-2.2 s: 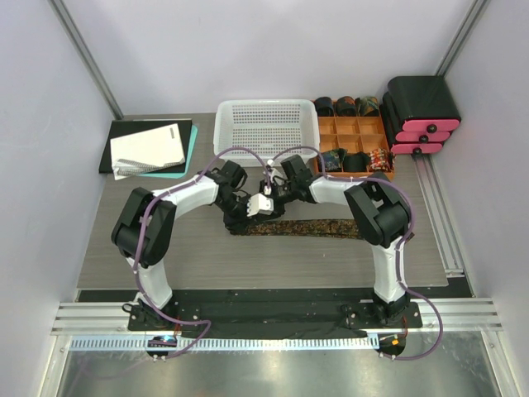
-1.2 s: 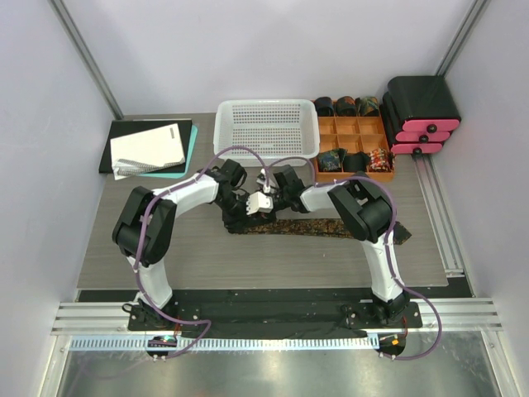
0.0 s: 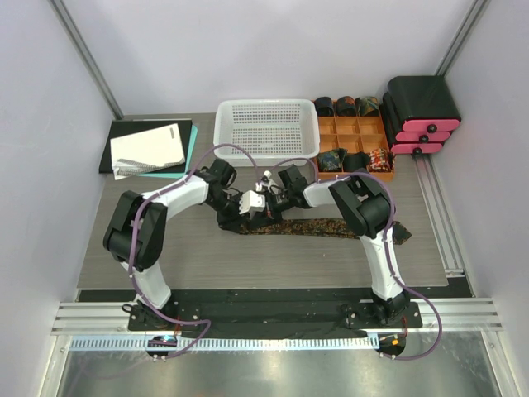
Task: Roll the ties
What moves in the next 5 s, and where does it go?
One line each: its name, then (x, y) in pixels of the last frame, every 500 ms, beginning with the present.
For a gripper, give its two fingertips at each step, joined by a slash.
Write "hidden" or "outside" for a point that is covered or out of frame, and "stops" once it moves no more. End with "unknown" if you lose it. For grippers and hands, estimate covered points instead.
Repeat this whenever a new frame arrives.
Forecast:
dark floral patterned tie: (326, 228) (328, 228) (332, 228) (340, 227) (346, 230) (350, 231) stops
robot's left gripper: (240, 223)/(240, 232) (252, 223)/(252, 231) (252, 223)/(253, 230) (262, 222)/(263, 228) (271, 234)/(272, 240) (278, 238)/(280, 246) (280, 238)/(282, 247) (274, 238)/(279, 256) (274, 234)/(280, 253) (285, 236)/(287, 244) (278, 237)/(281, 244)
robot's right gripper: (250, 228)/(250, 228) (251, 228)/(252, 229) (259, 213)/(267, 220) (280, 213)/(288, 218) (297, 225)/(303, 229) (291, 231)/(297, 236) (282, 235)/(287, 238) (287, 238)/(288, 238) (291, 240)/(292, 240) (290, 238)/(290, 238) (297, 222)/(301, 225)

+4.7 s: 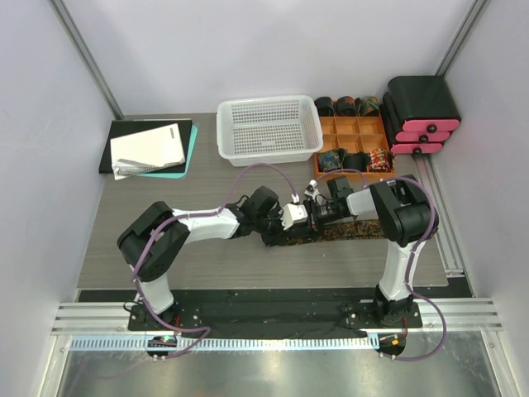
robot's left gripper: (283, 235)/(285, 242) (278, 237)/(280, 243) (278, 237)/(280, 244) (270, 233)/(276, 249) (282, 230)/(288, 246) (285, 231)/(288, 239) (286, 233)/(288, 241) (286, 233)/(288, 242) (272, 230)/(278, 253) (291, 227)/(294, 242) (301, 228)/(303, 241)
robot's right gripper: (290, 234)/(292, 236) (293, 223)/(298, 227) (283, 232)/(287, 235) (291, 233)/(291, 233) (295, 235)/(295, 235) (289, 233)/(289, 234) (298, 219)/(304, 223) (296, 232)/(297, 232) (302, 237)/(302, 237) (300, 237)/(300, 237) (295, 238)/(295, 238)

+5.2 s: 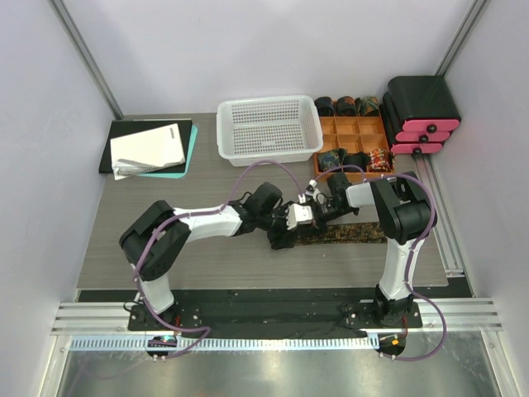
robot's left gripper: (291, 227)/(294, 245) (283, 230)/(285, 243) (293, 229)/(295, 239) (294, 231)/(296, 240) (293, 233)/(294, 241) (293, 233)/(294, 242) (277, 221)/(282, 244) (280, 216)/(287, 241) (286, 229)/(290, 245) (294, 233)/(295, 243) (286, 231)/(287, 244)
robot's right gripper: (294, 237)/(294, 237) (294, 237)/(294, 237) (294, 237)/(294, 237) (294, 235)/(296, 236) (298, 224)/(303, 227) (297, 232)/(298, 232) (306, 237)/(306, 237) (305, 237)/(305, 237) (298, 238)/(298, 238) (294, 239)/(294, 239) (293, 239)/(293, 239)

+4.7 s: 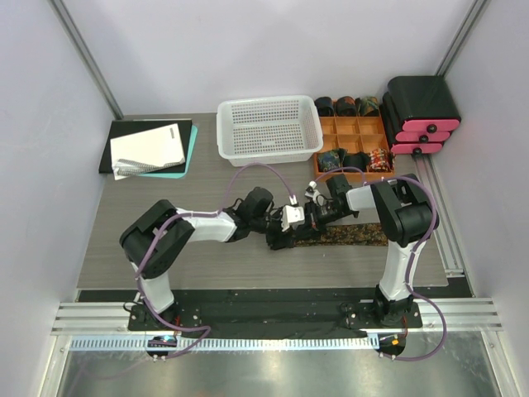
robot's left gripper: (293, 231)/(295, 246) (286, 232)/(287, 242) (296, 233)/(297, 242) (296, 234)/(297, 243) (296, 236)/(297, 244) (296, 235)/(297, 244) (280, 230)/(285, 250) (290, 231)/(294, 246) (300, 235)/(302, 244) stops
robot's right gripper: (294, 239)/(294, 239) (293, 239)/(293, 239) (293, 239)/(293, 239) (296, 238)/(298, 238) (301, 227)/(307, 229) (300, 233)/(304, 234) (307, 236)/(307, 236) (304, 237)/(304, 237) (298, 240)/(298, 240) (304, 234)/(307, 235) (302, 227)/(308, 230)

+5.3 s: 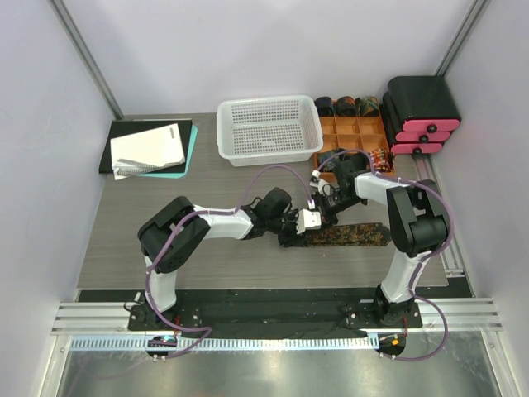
dark floral patterned tie: (340, 235) (340, 235) (340, 236) (340, 236) (341, 236) (337, 234) (332, 231) (329, 229) (327, 229) (325, 233) (326, 234)
robot's left gripper: (302, 235)/(303, 245) (300, 233)/(300, 243) (300, 233)/(301, 243) (300, 233)/(301, 243) (290, 226)/(293, 247) (295, 227)/(298, 243) (300, 230)/(302, 240) (288, 224)/(291, 245) (289, 226)/(290, 244) (289, 233)/(290, 243) (289, 233)/(289, 243)
robot's right gripper: (304, 233)/(304, 233) (305, 233)/(305, 233) (304, 231)/(311, 234) (305, 235)/(305, 235) (311, 238)/(311, 238) (308, 237)/(308, 237) (298, 237)/(298, 237) (296, 237)/(296, 237) (294, 237)/(294, 237) (292, 238)/(293, 239) (309, 229)/(312, 231)

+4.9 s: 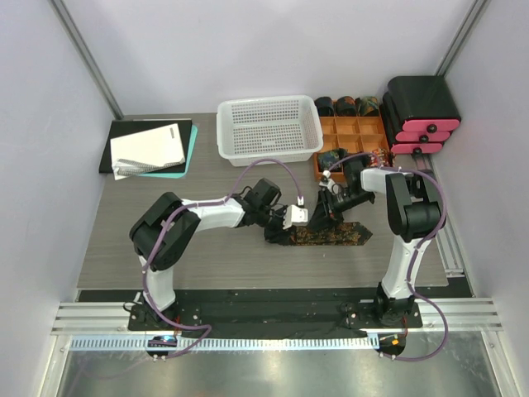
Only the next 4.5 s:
robot's left gripper: (289, 234)/(289, 243) (289, 231)/(290, 241) (289, 232)/(290, 242) (288, 231)/(289, 241) (280, 225)/(283, 244) (295, 224)/(297, 243) (298, 234)/(298, 243) (297, 234)/(297, 243) (296, 235)/(297, 246) (285, 231)/(288, 249)
robot's right gripper: (308, 227)/(311, 230) (312, 239)/(315, 240) (298, 226)/(304, 231) (293, 231)/(294, 231) (302, 235)/(302, 235) (304, 237)/(304, 237) (306, 236)/(310, 238) (305, 238)/(307, 239) stops

